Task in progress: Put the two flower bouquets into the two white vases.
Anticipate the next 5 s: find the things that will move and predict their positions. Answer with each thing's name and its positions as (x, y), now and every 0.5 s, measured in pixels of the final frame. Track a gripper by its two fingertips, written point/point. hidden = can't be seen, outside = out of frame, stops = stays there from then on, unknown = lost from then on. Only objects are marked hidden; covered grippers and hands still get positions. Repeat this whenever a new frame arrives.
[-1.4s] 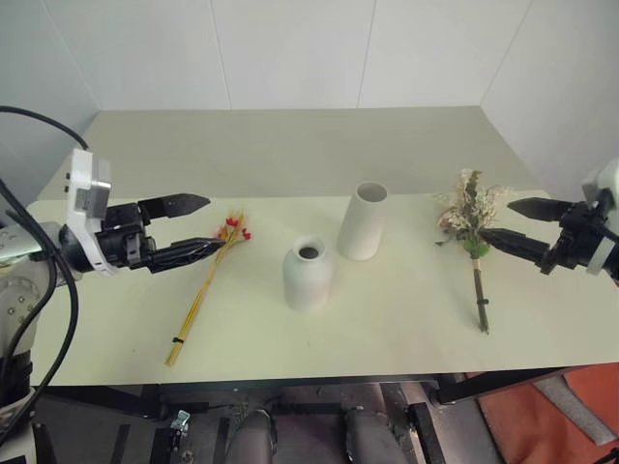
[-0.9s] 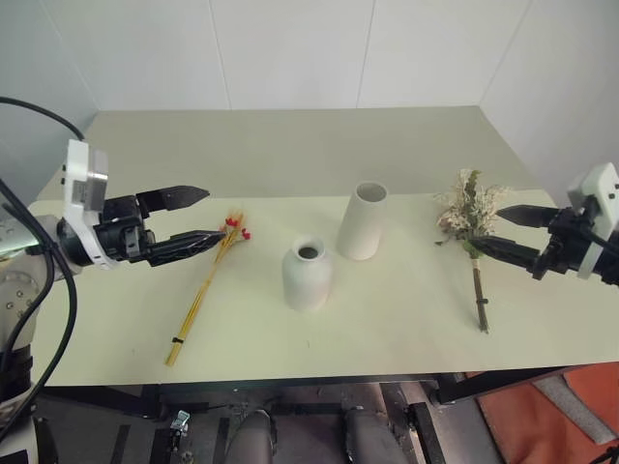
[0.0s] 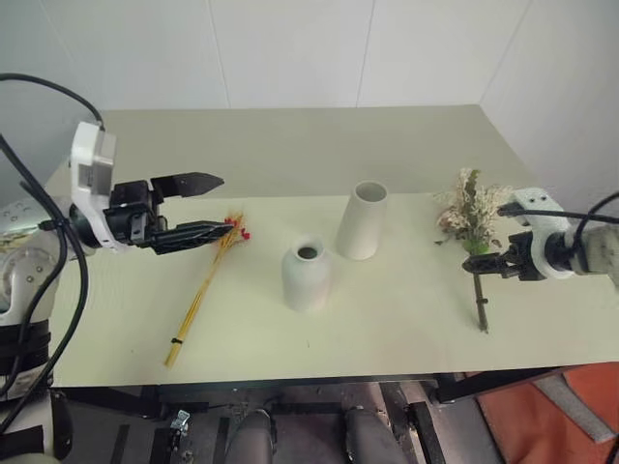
pink rose bouquet: (473, 234) (472, 216) (486, 166) (438, 76) (406, 57) (370, 108) (356, 124) stops
yellow bouquet with red flowers: (210, 276) (210, 276) (210, 276) (210, 276) (210, 276) (210, 276) (210, 276) (210, 276) (210, 276) (205, 269) (192, 164)
left gripper: (224, 182)/(234, 226) (224, 182)/(235, 226) (221, 185)/(234, 228) (221, 180)/(234, 225) (221, 178)/(234, 223) (221, 179)/(235, 224) (201, 199)/(226, 222) (207, 243)/(226, 254) (222, 292)/(230, 296) (204, 280)/(209, 291) (193, 198)/(194, 216)
right gripper: (472, 258)/(462, 266) (467, 245)/(461, 253) (476, 210)/(471, 216) (411, 118)/(407, 123) (376, 104)/(371, 108) (375, 161)/(349, 171) (422, 163)/(395, 189) (435, 172)/(413, 205) (436, 188)/(421, 224) (441, 200)/(430, 240) (460, 213)/(463, 264)

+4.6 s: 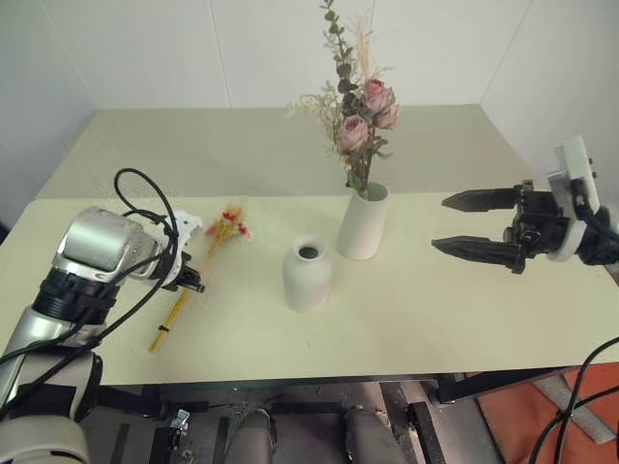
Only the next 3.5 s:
yellow bouquet with red flowers: (204, 267) (189, 138) (238, 101) (287, 64) (322, 86) (336, 157) (335, 167) (338, 168)
left gripper: (199, 276)/(204, 289) (192, 178)/(192, 198) (244, 124)/(247, 137) (297, 71)/(302, 75) (319, 130)/(324, 137) (315, 182)/(321, 198) (250, 202)/(261, 238) (192, 211)/(204, 253)
right gripper: (442, 203)/(431, 243) (464, 216)/(471, 269) (465, 217)/(471, 271) (465, 218)/(472, 273) (469, 223)/(474, 277) (472, 225)/(474, 279) (469, 223)/(468, 274) (464, 216)/(452, 258)

